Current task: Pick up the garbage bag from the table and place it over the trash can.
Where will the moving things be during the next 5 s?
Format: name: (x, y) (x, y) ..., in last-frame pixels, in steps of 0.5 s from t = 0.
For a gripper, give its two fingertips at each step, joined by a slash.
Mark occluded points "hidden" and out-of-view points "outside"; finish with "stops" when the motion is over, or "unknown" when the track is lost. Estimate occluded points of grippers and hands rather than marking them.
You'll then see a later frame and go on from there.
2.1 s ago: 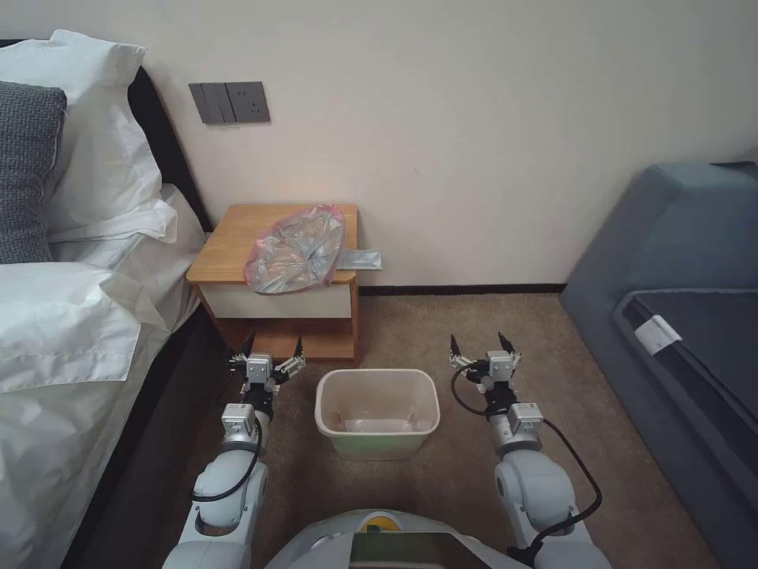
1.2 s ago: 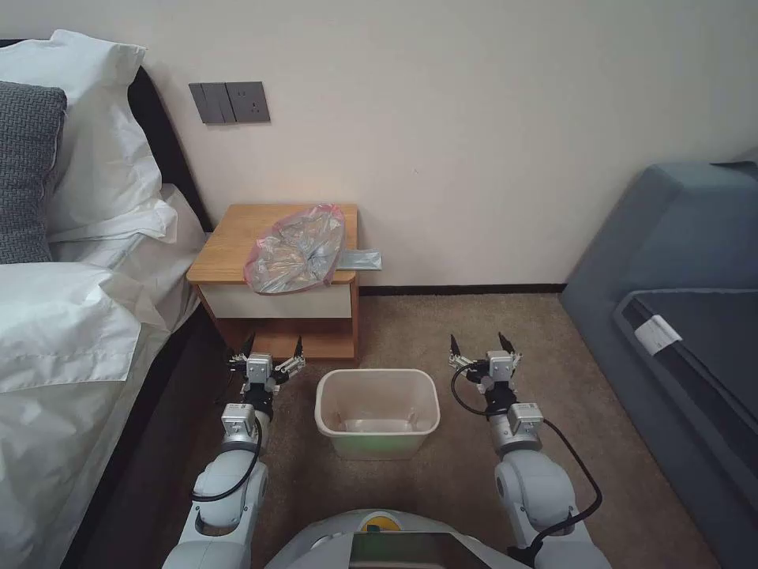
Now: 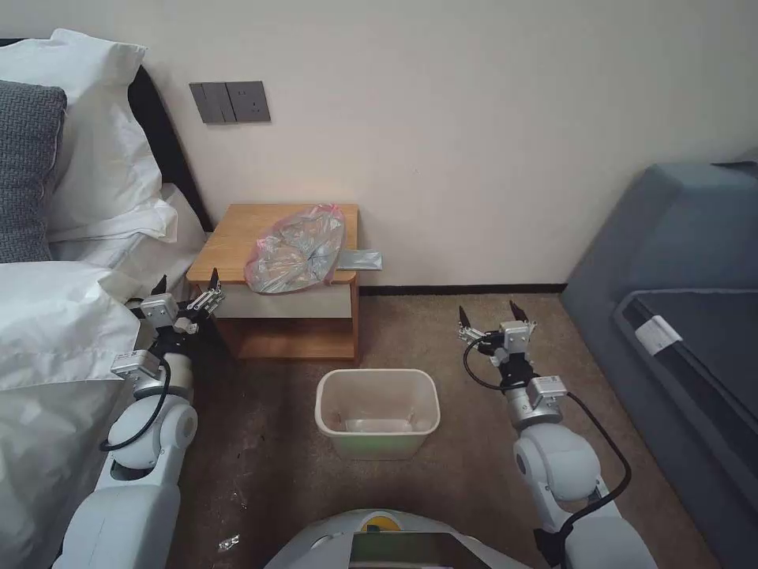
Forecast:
grey garbage bag with pink rim: (303, 250) (303, 250) (303, 250) (303, 250) (304, 250) (308, 251) (311, 251) (314, 270) (316, 317) (318, 367) (321, 404)
left gripper: (166, 274)/(216, 268) (187, 298)/(236, 293) (208, 321)/(256, 317) (219, 339)/(265, 335) (217, 344)/(262, 339) (218, 343)/(263, 338) (219, 343)/(264, 338) (217, 341)/(261, 336) (211, 338)/(253, 333) stops
right gripper: (459, 306)/(509, 300) (428, 296)/(466, 278) (397, 287)/(424, 257) (372, 278)/(390, 240) (364, 271)/(378, 238) (366, 267)/(376, 246) (369, 263)/(374, 254) (373, 278)/(375, 276) (379, 322)/(381, 320) (383, 365)/(385, 362) (385, 394)/(388, 384)

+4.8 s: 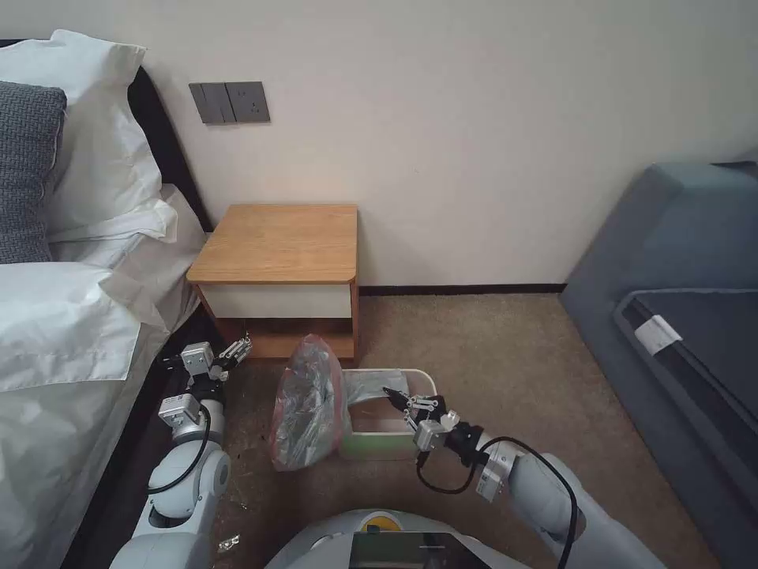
grey garbage bag with pink rim: (320, 401) (322, 408) (334, 398) (339, 396) (341, 399) (343, 401) (346, 402) (349, 401) (340, 408) (326, 371) (326, 369)
white and green trash can: (378, 413) (378, 413) (378, 413) (378, 413) (378, 413) (378, 413) (378, 413) (378, 413) (366, 418) (353, 367) (356, 365)
left gripper: (207, 335)/(248, 331) (212, 337)/(253, 333) (220, 337)/(263, 334) (242, 341)/(288, 339) (275, 366)/(316, 364) (286, 381)/(326, 379) (294, 383)/(330, 385) (304, 383)/(329, 383) (306, 386)/(310, 385) (287, 350)/(291, 350) (285, 344)/(290, 345)
right gripper: (383, 389)/(385, 386) (388, 403)/(392, 380) (408, 401)/(422, 356) (414, 381)/(438, 330) (408, 374)/(437, 325) (405, 372)/(435, 324) (405, 373)/(436, 325) (402, 373)/(434, 325) (400, 372)/(432, 322) (394, 322)/(447, 293) (365, 335)/(407, 295)

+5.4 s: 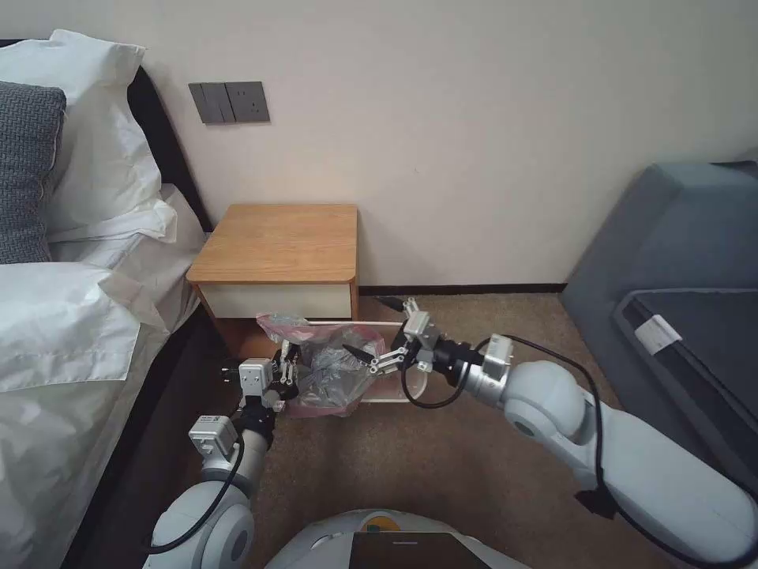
grey garbage bag with pink rim: (326, 367) (327, 368) (327, 369) (329, 368) (335, 356) (346, 349) (349, 354) (337, 349) stops
white and green trash can: (358, 363) (359, 365) (357, 365) (356, 367) (351, 361) (348, 356) (341, 352) (331, 348) stops
left gripper: (284, 340)/(289, 341) (286, 342)/(291, 343) (286, 344)/(290, 345) (290, 339)/(295, 340) (289, 329)/(295, 330) (285, 324)/(291, 325) (277, 319)/(283, 320) (265, 323)/(271, 324) stops
right gripper: (342, 345)/(375, 298) (334, 343)/(356, 313) (338, 335)/(344, 328) (344, 323)/(346, 320) (365, 309)/(367, 306) (397, 302)/(399, 300) (410, 318)/(412, 314) (403, 343)/(408, 329) (392, 359)/(411, 310) (386, 376)/(401, 313) (377, 381)/(382, 329)

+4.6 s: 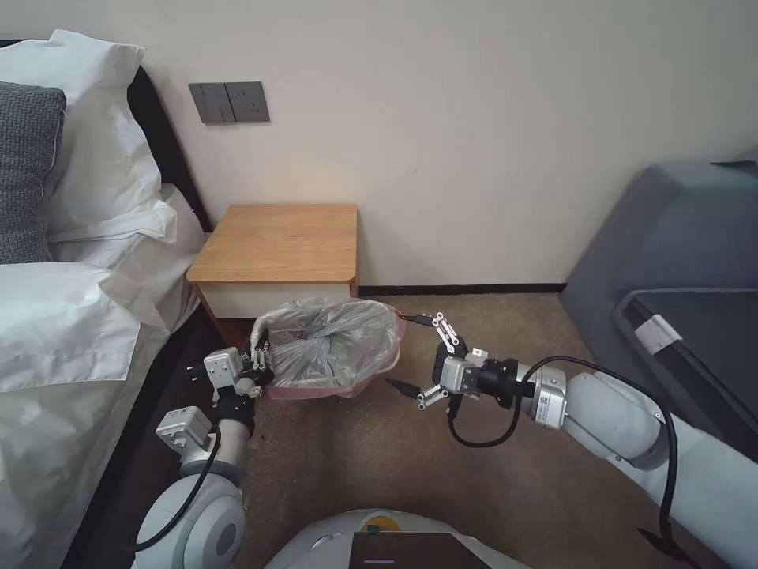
grey garbage bag with pink rim: (332, 347) (332, 347) (334, 347) (333, 347) (333, 346) (339, 342) (352, 342) (353, 340) (351, 336) (348, 330) (348, 323)
white and green trash can: (327, 347) (328, 347) (329, 347) (328, 347) (326, 344) (334, 339) (349, 339) (351, 337) (349, 334) (347, 328) (347, 320)
left gripper: (263, 327)/(268, 328) (265, 328)/(269, 329) (265, 328)/(270, 330) (265, 328)/(270, 330) (262, 326)/(267, 327) (267, 325)/(272, 326) (283, 333)/(287, 335) (287, 332)/(290, 334) (286, 328)/(290, 330) (284, 324)/(288, 326) (283, 319)/(287, 320)
right gripper: (385, 379)/(398, 315) (375, 381)/(378, 332) (373, 374)/(370, 351) (374, 368)/(372, 363) (376, 378)/(376, 376) (390, 375)/(390, 372) (406, 384)/(406, 381) (394, 398)/(394, 367) (390, 349)/(409, 322) (396, 289)/(429, 287) (404, 280)/(419, 285)

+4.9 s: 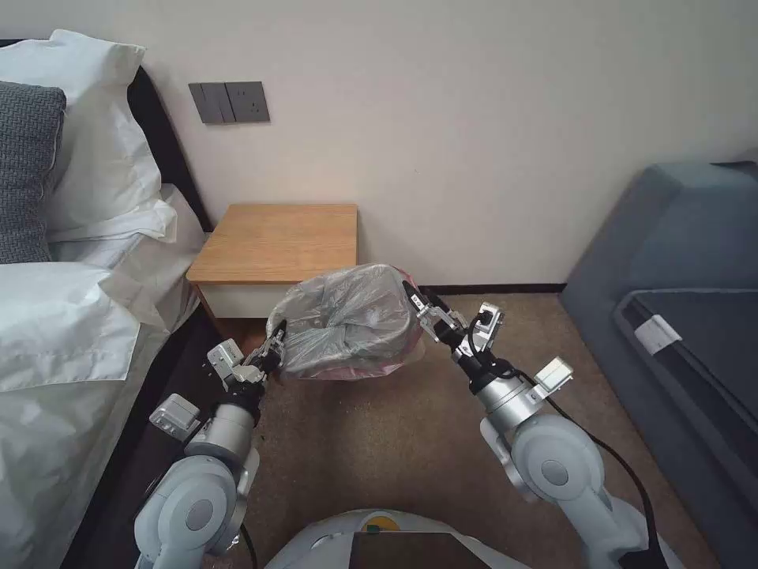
grey garbage bag with pink rim: (348, 322) (348, 325) (354, 318) (353, 318) (351, 314) (351, 312) (351, 311) (351, 310) (351, 309) (352, 308) (345, 308)
right gripper: (403, 280)/(420, 286) (410, 281)/(413, 282) (424, 289)/(428, 289) (420, 274)/(424, 274) (417, 277)/(420, 277) (413, 277)/(417, 277) (411, 275)/(419, 278) (412, 274)/(424, 281) (411, 270)/(418, 274) (416, 270)/(420, 270) (433, 282)/(437, 282)

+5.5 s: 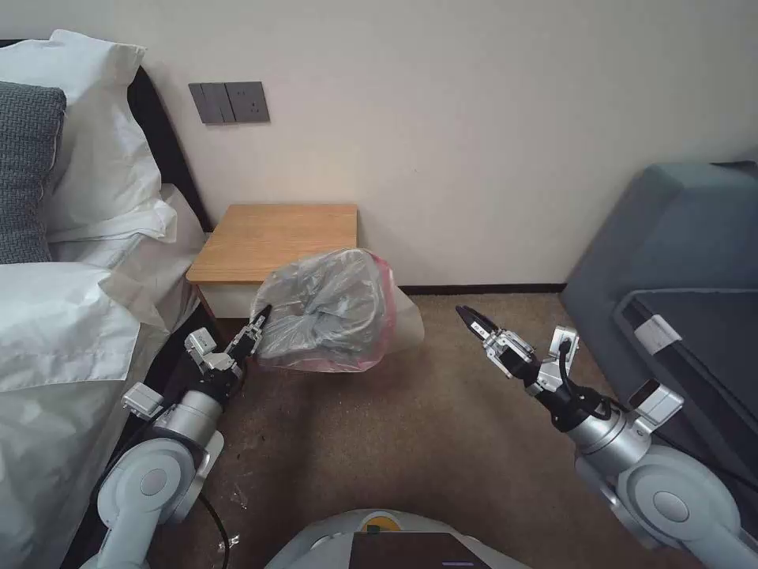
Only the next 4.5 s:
grey garbage bag with pink rim: (326, 312) (332, 315) (338, 315) (340, 315) (341, 315) (343, 316) (346, 316) (349, 318) (351, 324) (352, 330)
white and green trash can: (339, 311) (345, 313) (348, 312) (350, 312) (353, 313) (355, 314) (354, 313) (353, 314) (352, 321) (351, 327)
left gripper: (268, 303)/(271, 306) (276, 309)/(280, 311) (281, 308)/(285, 311) (284, 309)/(287, 311) stops
right gripper: (456, 307)/(461, 305) (419, 300)/(431, 299) (402, 299)/(418, 302) (398, 295)/(409, 298) (395, 290)/(401, 292) (394, 288)/(398, 289) (399, 285)/(403, 286) (407, 283)/(411, 282) (417, 282)/(422, 279) (428, 280)/(434, 276)

